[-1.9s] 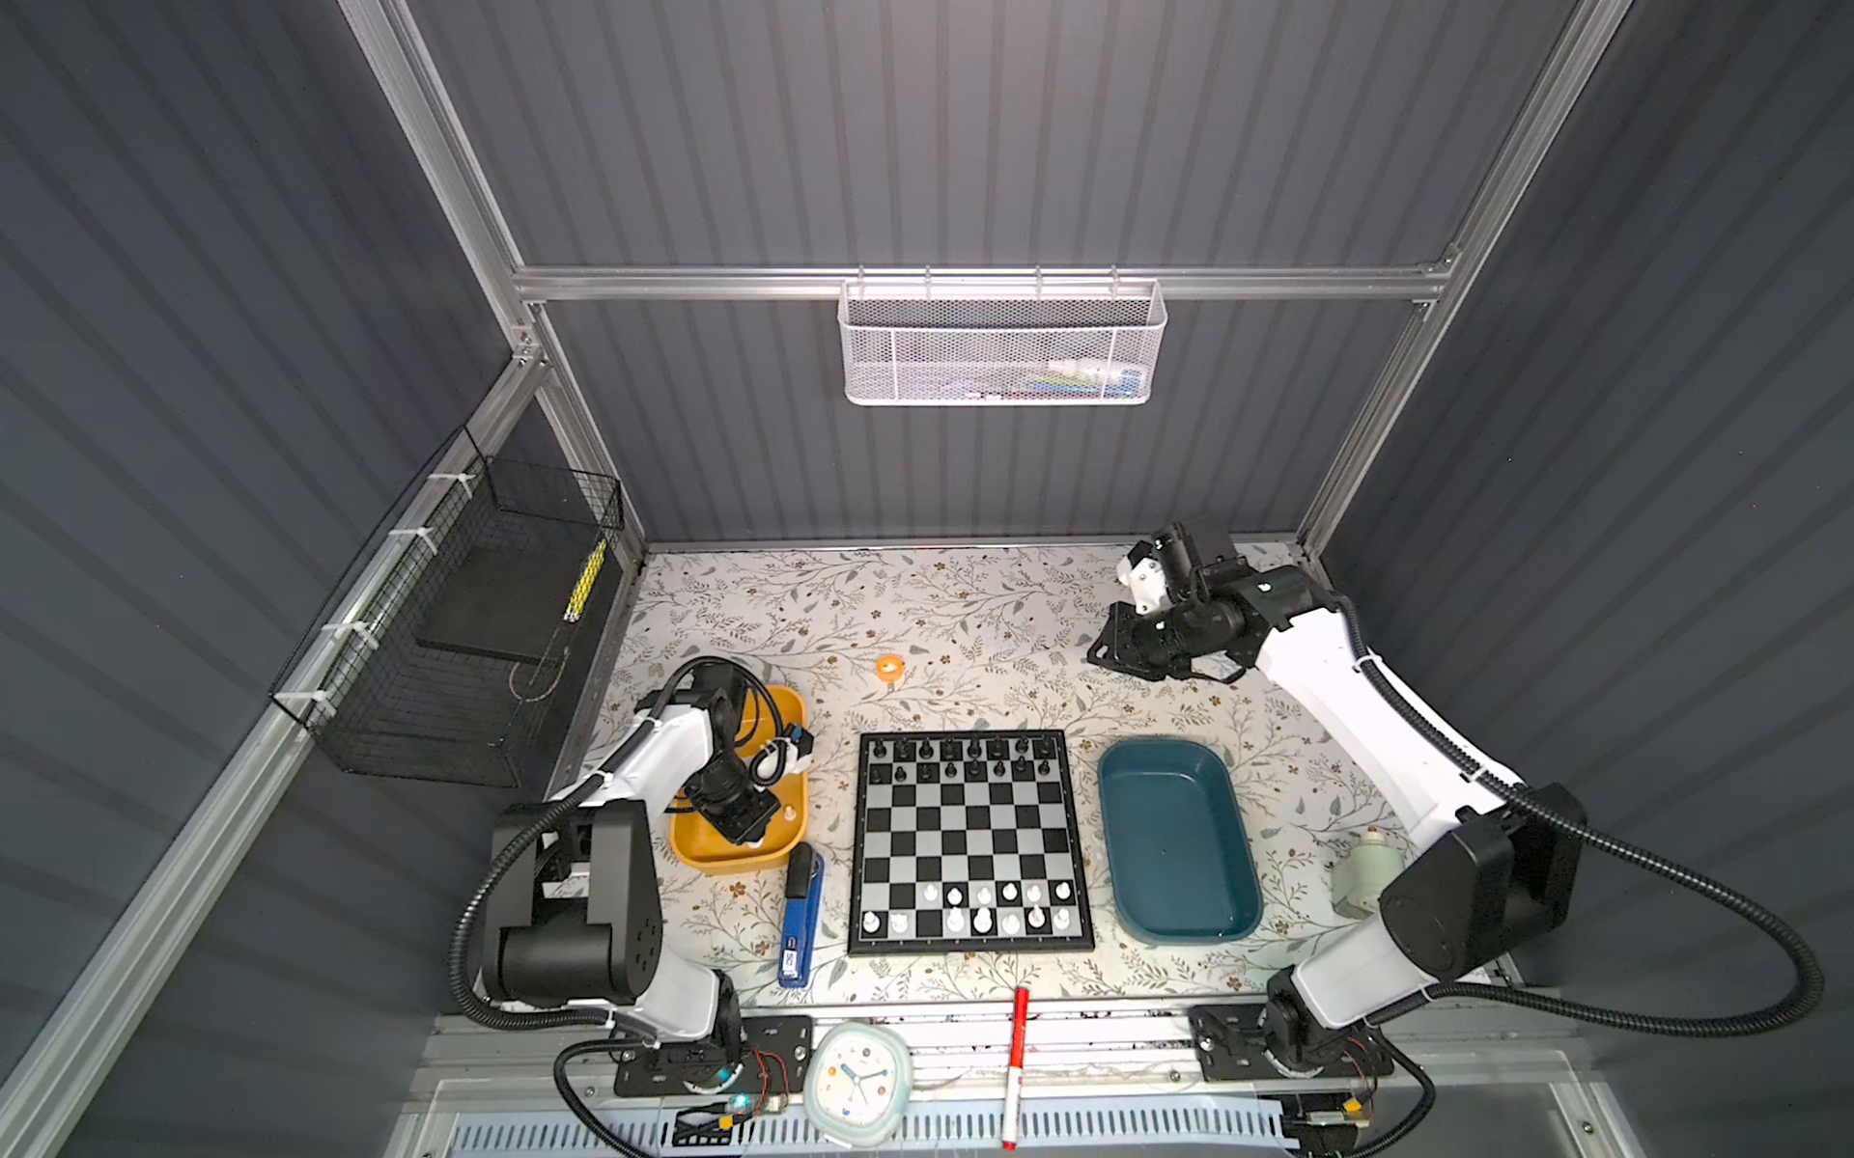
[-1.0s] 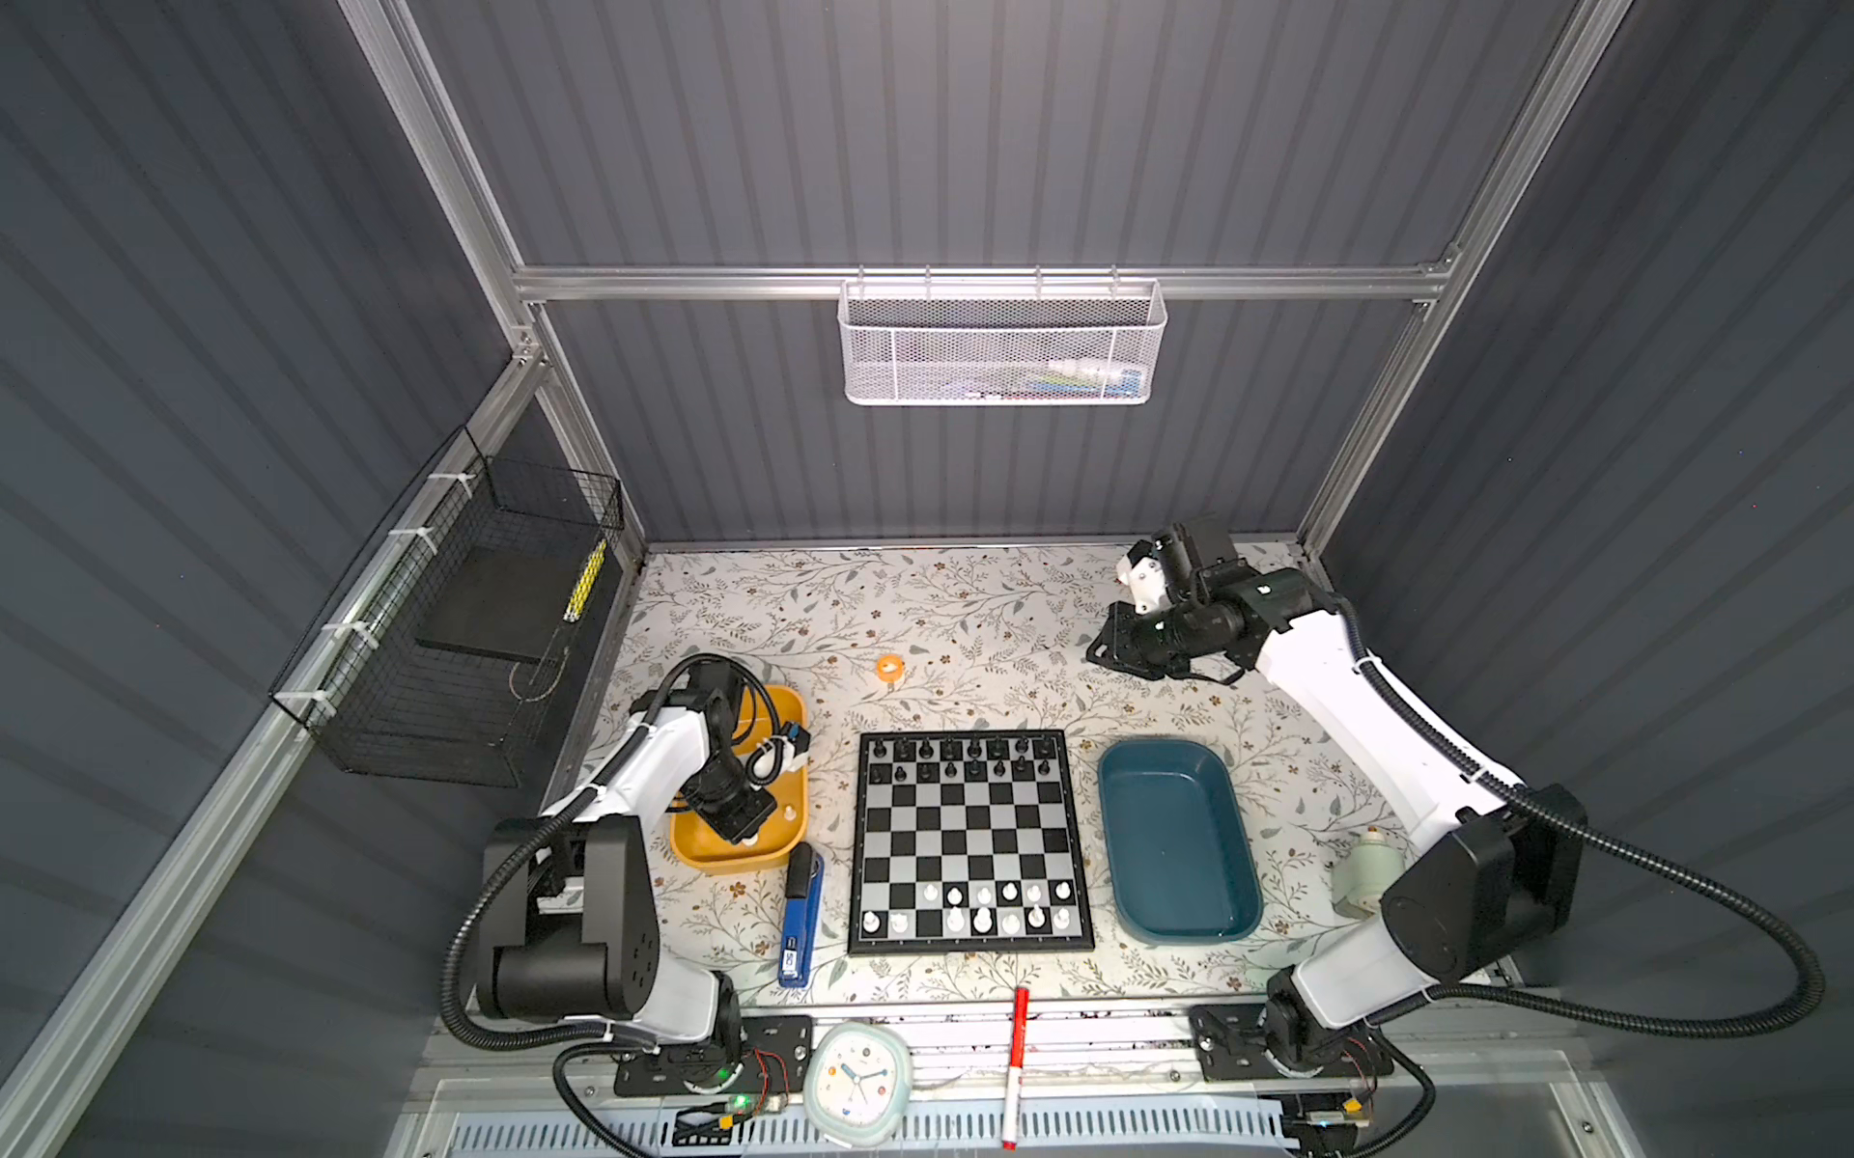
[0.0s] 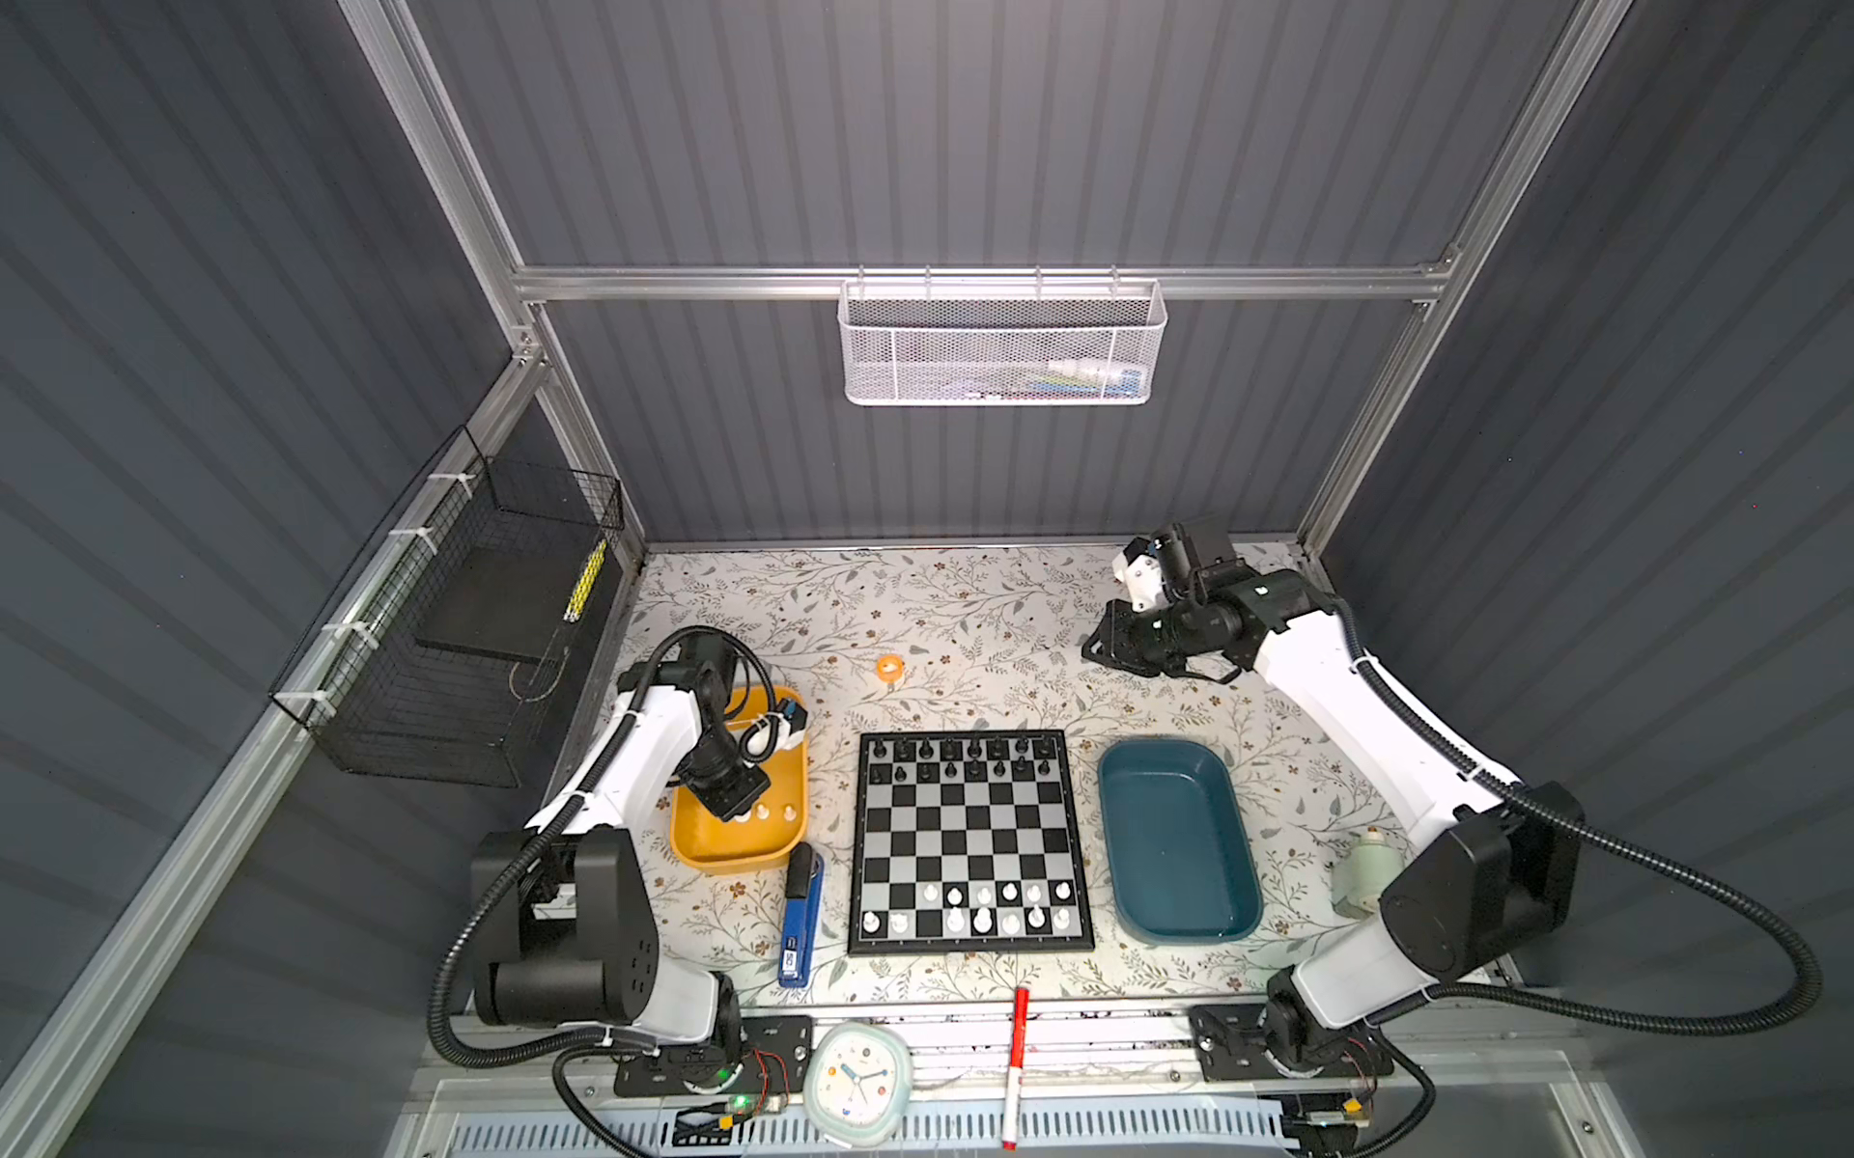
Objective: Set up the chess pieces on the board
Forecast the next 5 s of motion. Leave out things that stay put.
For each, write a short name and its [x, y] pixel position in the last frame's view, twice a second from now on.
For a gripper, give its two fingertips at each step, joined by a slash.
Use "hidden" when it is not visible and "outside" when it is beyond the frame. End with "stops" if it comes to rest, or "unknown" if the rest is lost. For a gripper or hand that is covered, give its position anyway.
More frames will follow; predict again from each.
robot's left gripper: [741, 806]/[745, 810] [752, 789]/[756, 794] [781, 764]/[784, 770] [825, 761]/[828, 767] [866, 781]/[868, 787] [897, 799]/[899, 806] [913, 829]/[914, 836] [917, 852]/[919, 859] [923, 878]/[924, 886] [930, 899]/[930, 907] [924, 913]/[924, 920]
robot's right gripper: [1083, 652]/[1095, 655] [1079, 654]/[1091, 657] [1082, 653]/[1094, 655] [1086, 656]/[1098, 659] [1074, 675]/[1085, 678] [1102, 726]/[1113, 729] [1117, 747]/[1129, 749] [1130, 759]/[1142, 762] [1137, 777]/[1149, 779] [1139, 779]/[1151, 781] [1145, 793]/[1156, 795]

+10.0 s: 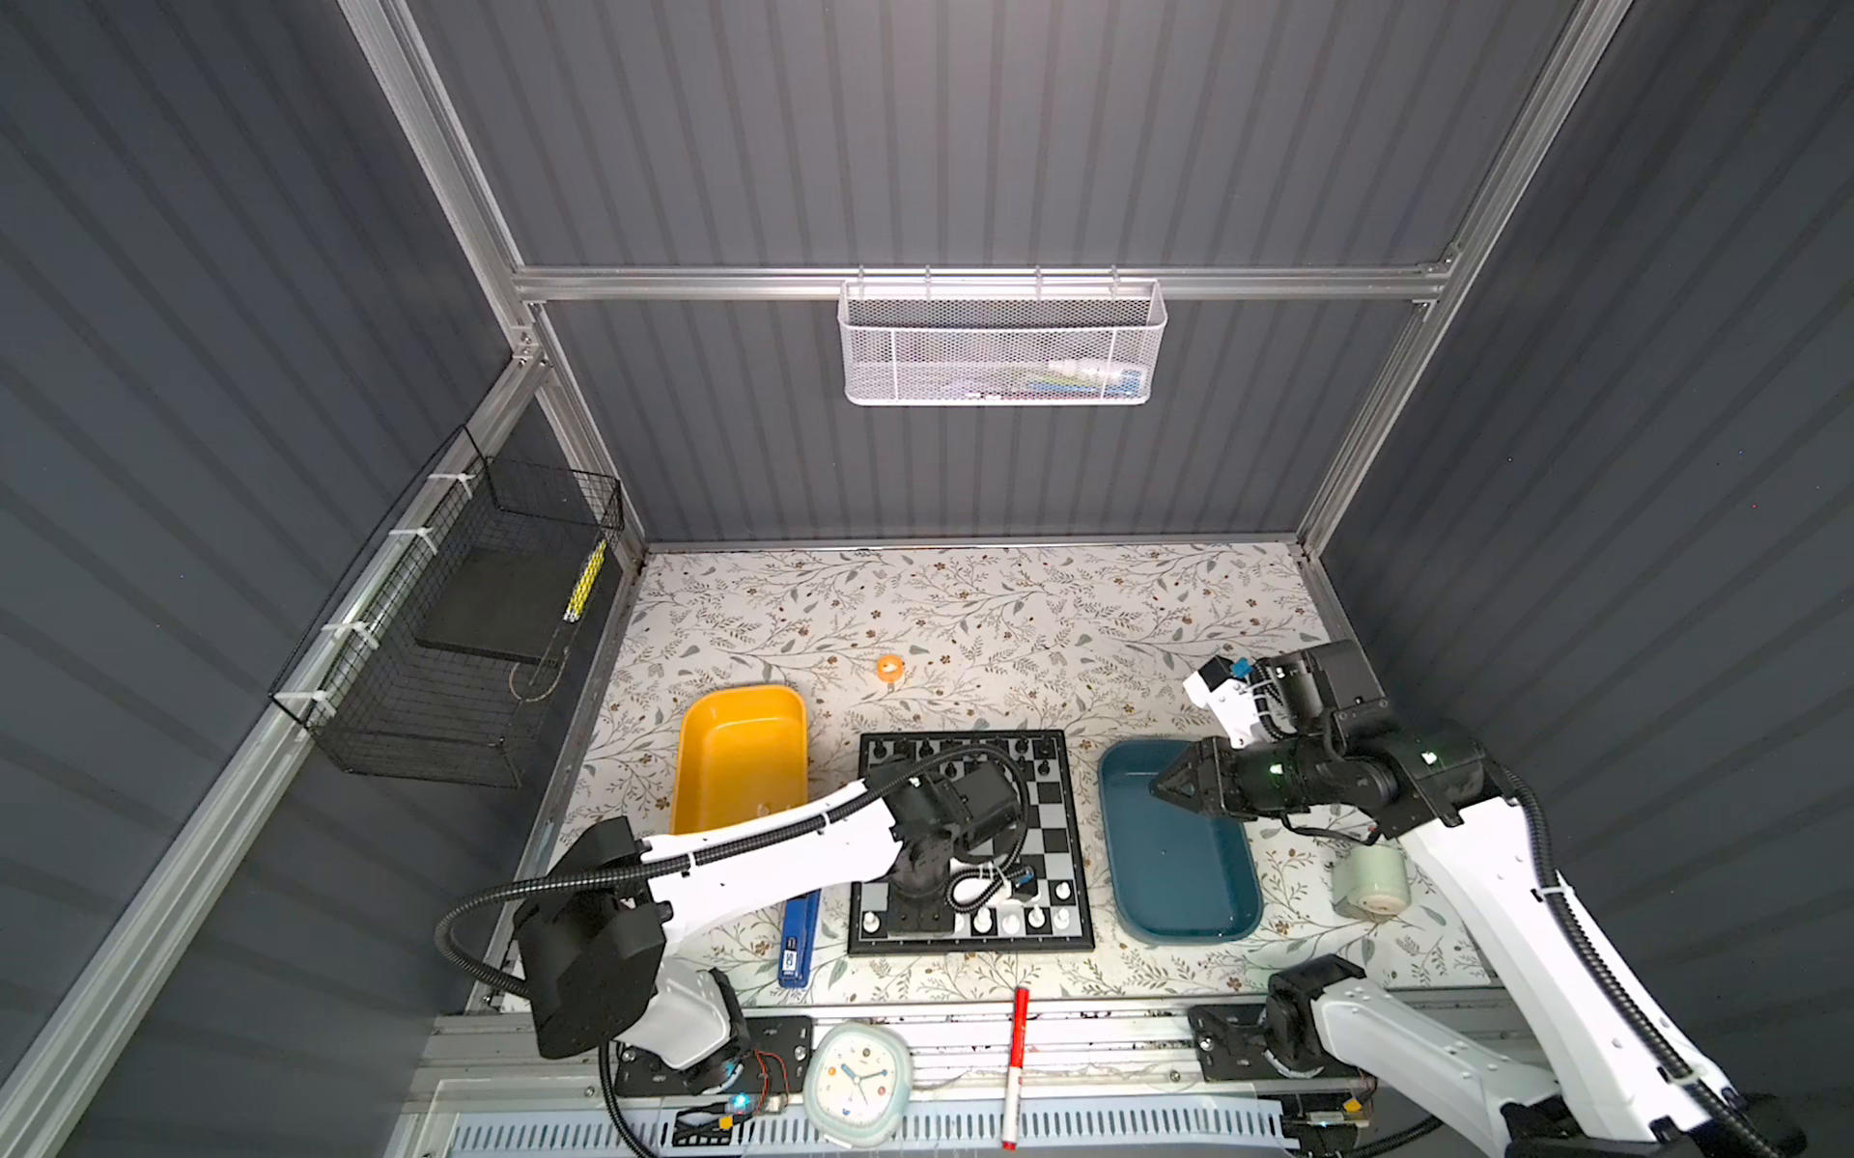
robot's left gripper: [927, 893]/[926, 931] [937, 819]/[939, 863] [880, 722]/[898, 765] [762, 745]/[794, 773] [728, 779]/[760, 798] [736, 798]/[762, 815] [745, 796]/[766, 809] [748, 796]/[766, 808] stops
robot's right gripper: [1152, 787]/[1166, 790] [1164, 760]/[1178, 764] [1149, 725]/[1163, 729] [1131, 693]/[1144, 698] [1094, 684]/[1106, 689] [1051, 692]/[1063, 697] stops

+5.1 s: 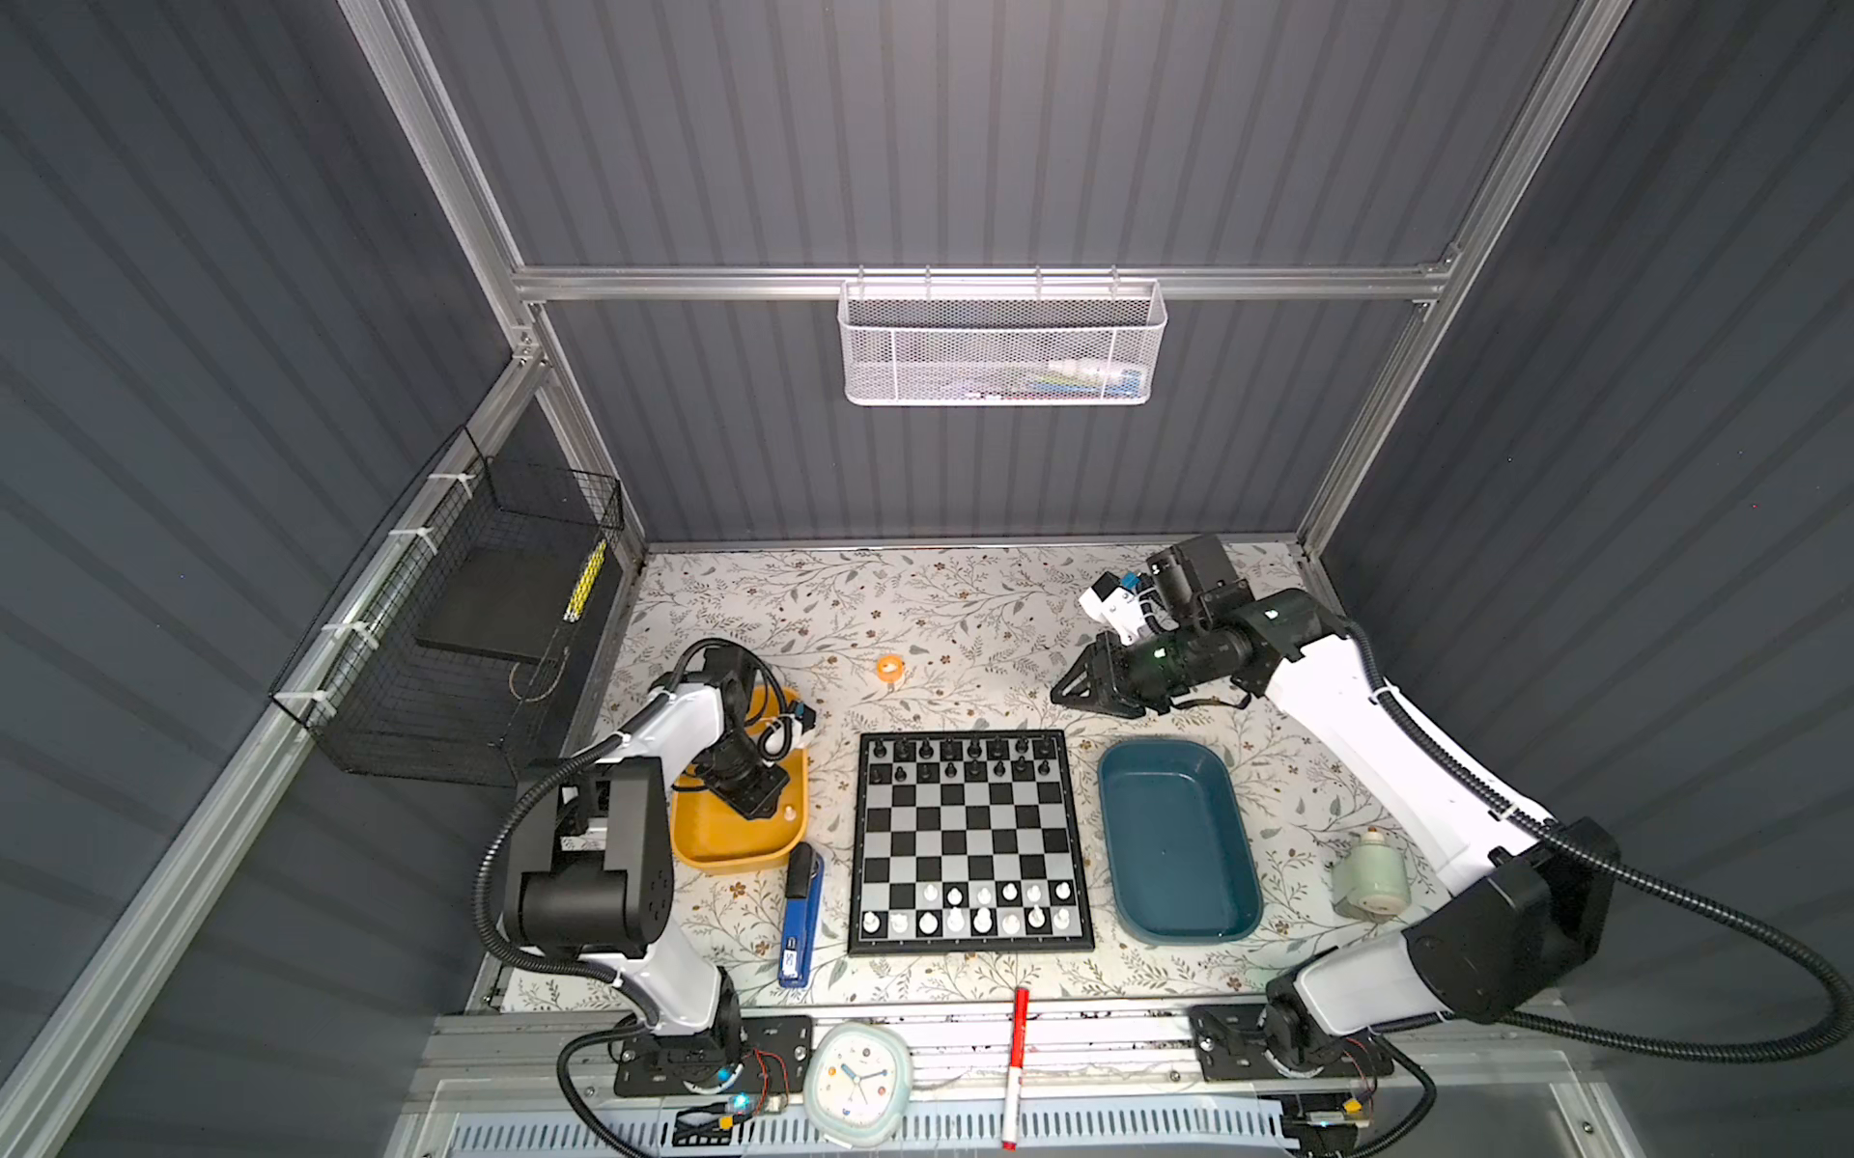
robot's left gripper: [758, 804]/[771, 814] [759, 806]/[766, 812] [757, 807]/[761, 810] [750, 789]/[753, 792] [747, 763]/[751, 766] [783, 757]/[786, 762] [843, 773]/[844, 778] [891, 815]/[892, 820] [905, 856]/[906, 861] [904, 874]/[905, 880] [904, 886]/[904, 892]
robot's right gripper: [1052, 698]/[1064, 702] [1051, 697]/[1063, 701] [1051, 698]/[1062, 702] [1047, 699]/[1059, 703] [1043, 697]/[1055, 701] [1047, 701]/[1058, 704] [1072, 715]/[1084, 719] [1098, 751]/[1110, 753] [1109, 769]/[1121, 771] [1114, 773]/[1126, 775] [1120, 780]/[1133, 782]

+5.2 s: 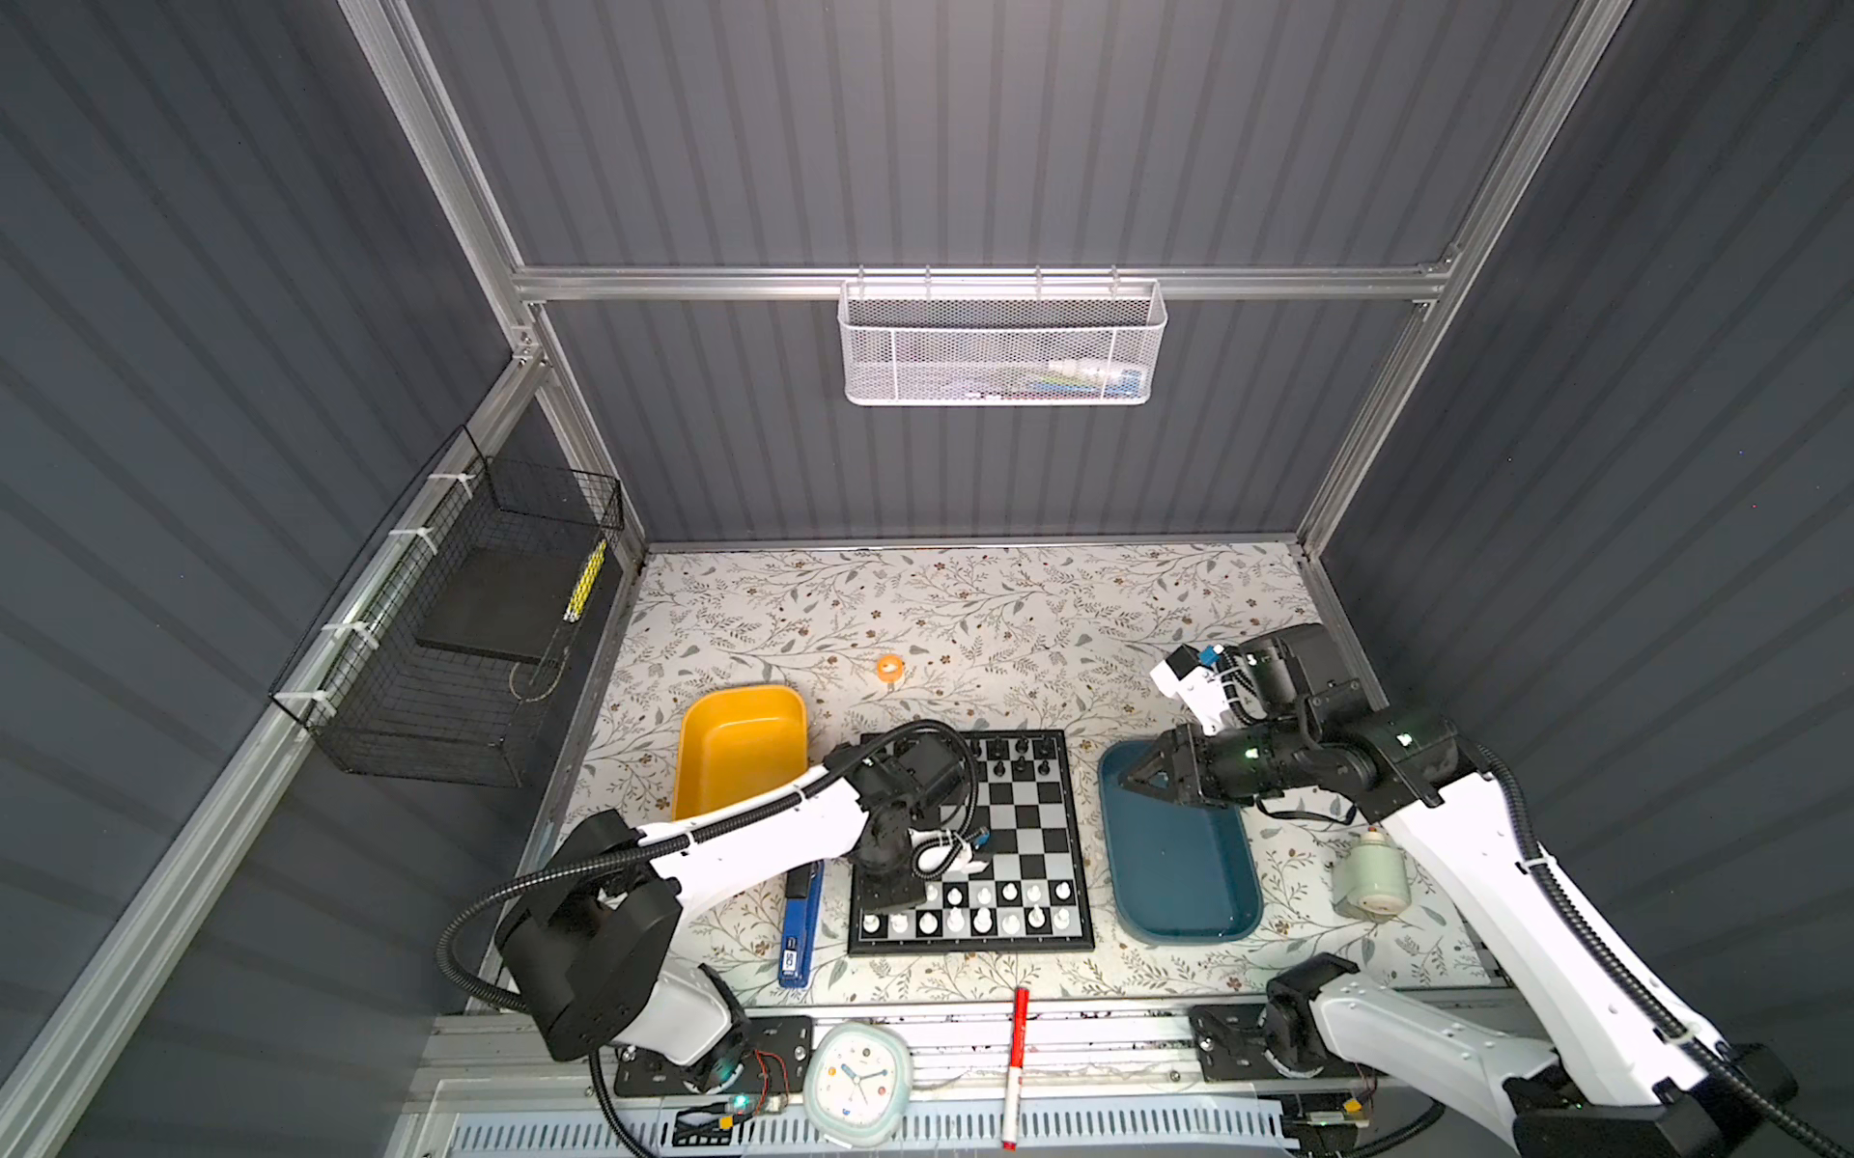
robot's left gripper: [901, 891]/[902, 897] [906, 889]/[907, 895] [906, 889]/[907, 897] [905, 884]/[908, 902] [904, 882]/[908, 902] [910, 872]/[914, 893] [908, 869]/[911, 890] [862, 806]/[870, 824] [776, 779]/[800, 796] [742, 795]/[775, 814] [744, 802]/[773, 818]
robot's right gripper: [1121, 781]/[1133, 783] [1120, 782]/[1133, 785] [1117, 779]/[1130, 782] [1116, 778]/[1128, 781] [1114, 778]/[1127, 781] [1113, 778]/[1126, 781] [1111, 771]/[1124, 774] [1113, 759]/[1126, 761] [1085, 725]/[1097, 728] [1070, 699]/[1082, 702] [1063, 691]/[1075, 695]

